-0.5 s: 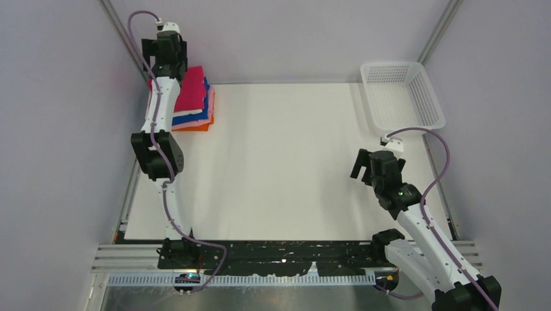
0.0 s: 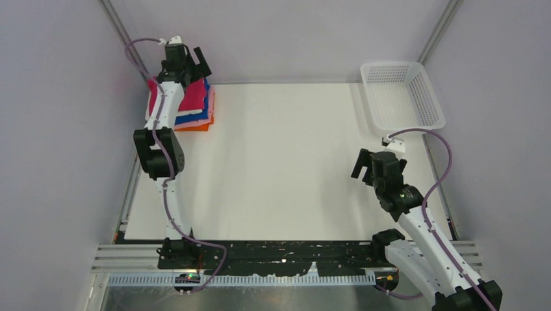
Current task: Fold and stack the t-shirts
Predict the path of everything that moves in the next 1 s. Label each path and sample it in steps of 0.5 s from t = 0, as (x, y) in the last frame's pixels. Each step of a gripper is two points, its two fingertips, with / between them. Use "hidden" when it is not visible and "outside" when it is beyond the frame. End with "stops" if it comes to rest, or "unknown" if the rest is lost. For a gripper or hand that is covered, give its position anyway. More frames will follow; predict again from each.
robot's left gripper: (188, 79)/(208, 70) (203, 96)/(219, 83) (210, 94)/(229, 83)

